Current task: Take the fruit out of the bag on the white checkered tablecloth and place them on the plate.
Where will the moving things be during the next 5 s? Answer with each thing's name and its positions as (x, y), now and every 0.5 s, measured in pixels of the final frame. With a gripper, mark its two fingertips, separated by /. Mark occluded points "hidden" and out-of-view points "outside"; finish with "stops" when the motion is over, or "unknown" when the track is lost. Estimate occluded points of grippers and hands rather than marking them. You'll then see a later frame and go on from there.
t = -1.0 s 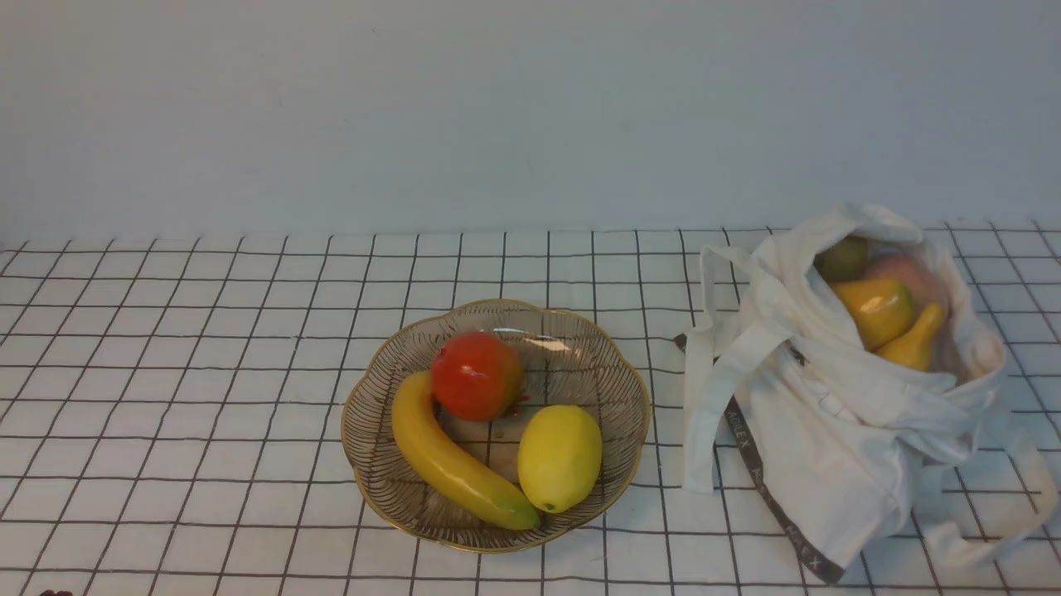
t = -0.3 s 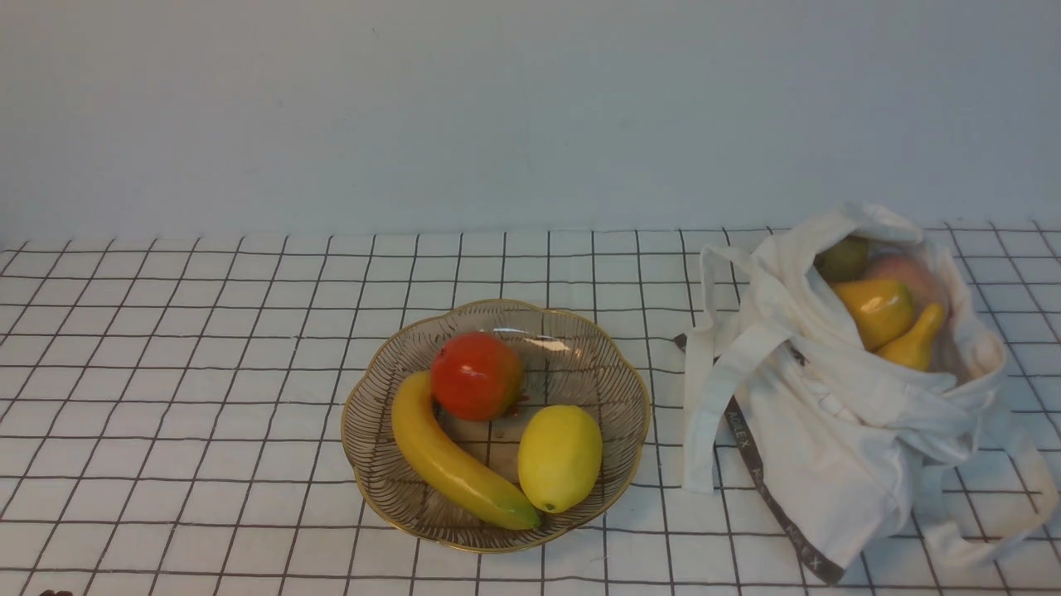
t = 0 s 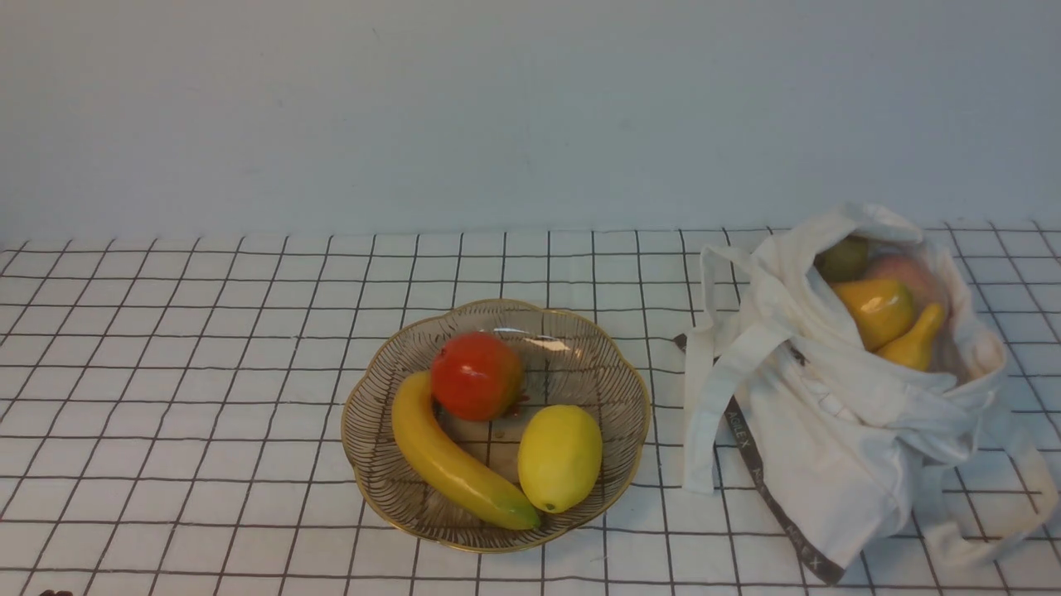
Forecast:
yellow banana with stem: (890, 356) (890, 356) (890, 356) (890, 356) (887, 361) (902, 339) (902, 298) (916, 264) (867, 215) (702, 305) (529, 405)
green-tipped banana: (451, 464) (451, 464) (451, 464) (451, 464) (451, 464) (451, 464) (451, 464) (451, 464) (451, 464) (458, 446) (465, 427)
yellow lemon: (559, 457) (559, 457) (559, 457) (559, 457) (559, 457) (559, 457) (559, 457) (559, 457) (559, 457) (570, 449) (582, 441)
white cloth bag: (859, 387) (859, 387) (859, 387) (859, 387) (859, 387) (862, 384) (857, 384) (834, 386) stops
yellow-orange mango: (869, 311) (869, 311) (869, 311) (869, 311) (864, 300) (885, 283) (913, 328) (847, 330) (848, 320) stops
pink peach: (902, 293) (902, 293) (902, 293) (902, 293) (902, 293) hidden (899, 293) (878, 298) stops
robot's right gripper: outside outside outside (972, 323)/(982, 326) (901, 332)/(948, 347) (955, 273)/(969, 276) (985, 211)/(1000, 212) (1005, 151)/(1020, 150) (1011, 83)/(1025, 84) (589, 265)/(601, 260) (513, 340)/(524, 335)

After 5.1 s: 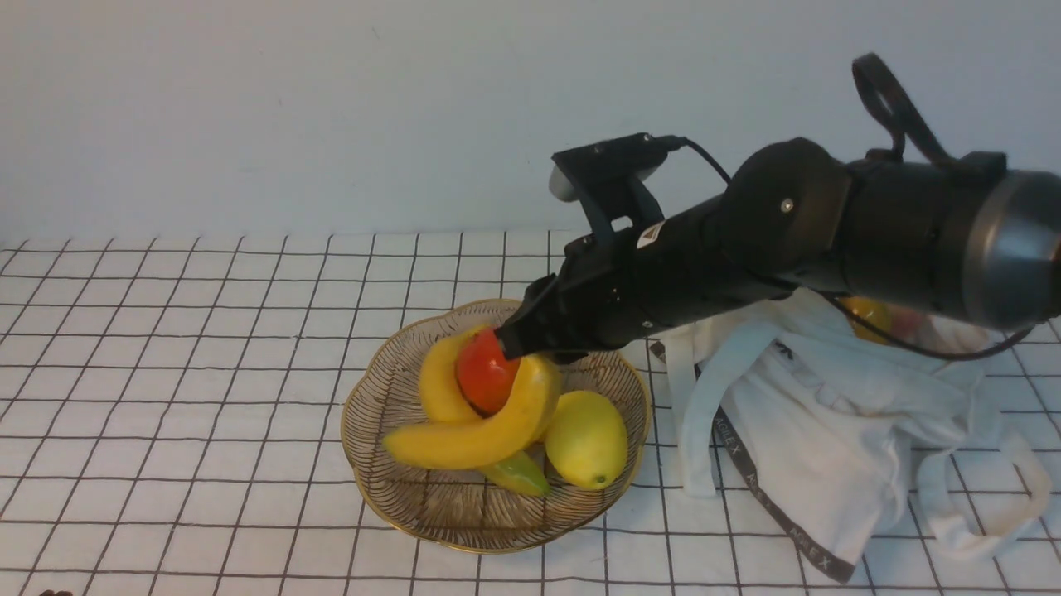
yellow banana with stem: (482, 432) (470, 464) (462, 483) stops
robot's right gripper: (512, 336)/(526, 330) (503, 305)/(565, 268) outside outside outside outside outside outside stops

